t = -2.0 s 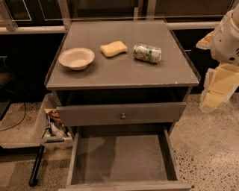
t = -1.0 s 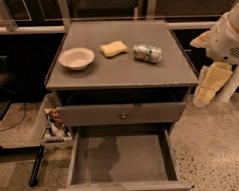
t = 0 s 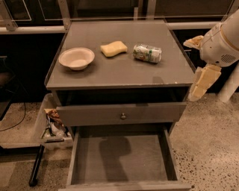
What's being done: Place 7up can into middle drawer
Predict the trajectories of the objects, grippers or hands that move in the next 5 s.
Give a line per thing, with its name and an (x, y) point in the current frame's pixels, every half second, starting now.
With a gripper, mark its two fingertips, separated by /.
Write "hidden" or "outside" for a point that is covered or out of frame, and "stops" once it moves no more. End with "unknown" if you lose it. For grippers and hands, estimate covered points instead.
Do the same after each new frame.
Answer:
robot gripper with yellow fingers: (192, 99)/(184, 44) (183, 93)/(178, 39) (174, 84)/(172, 34) (170, 78)/(171, 33) (168, 78)/(170, 33) (165, 77)/(168, 32) (157, 72)/(163, 28) (152, 69)/(161, 30) (149, 68)/(159, 32) (146, 67)/(158, 34) (144, 66)/(156, 36)

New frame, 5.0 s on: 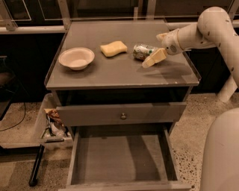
silver and green 7up can: (147, 53) (147, 53) (146, 54) (147, 53) (147, 54) (148, 54) (151, 54) (158, 61) (164, 72) (167, 83) (165, 93)
robot gripper with yellow fingers: (144, 66)/(156, 36) (143, 62)/(152, 41) (143, 57)/(148, 46) (144, 56)/(148, 46) (144, 57)/(148, 46) (146, 58)/(150, 46) (149, 58)/(154, 46) (156, 65)/(162, 51) (163, 78)/(168, 62) (167, 90)/(171, 74) (165, 101)/(169, 85)

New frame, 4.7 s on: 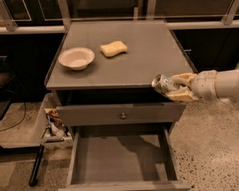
silver and green 7up can: (167, 86) (164, 96) (163, 97) (158, 101) (148, 121) (142, 136) (140, 139) (139, 141) (137, 146) (134, 149) (134, 151)
robot gripper with yellow fingers: (166, 95)/(170, 78) (164, 104)/(168, 88) (163, 105)/(167, 89) (158, 110)/(162, 93) (149, 129)/(152, 113) (143, 143)/(146, 129) (141, 147)/(144, 132) (139, 148)/(142, 134) (137, 152)/(140, 139) (134, 155)/(137, 143) (132, 156)/(136, 145)

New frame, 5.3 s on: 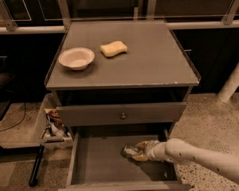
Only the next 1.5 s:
robot gripper with yellow fingers: (132, 157)/(136, 145) (133, 157)/(138, 141) (131, 163)/(143, 134) (136, 166)/(147, 131)

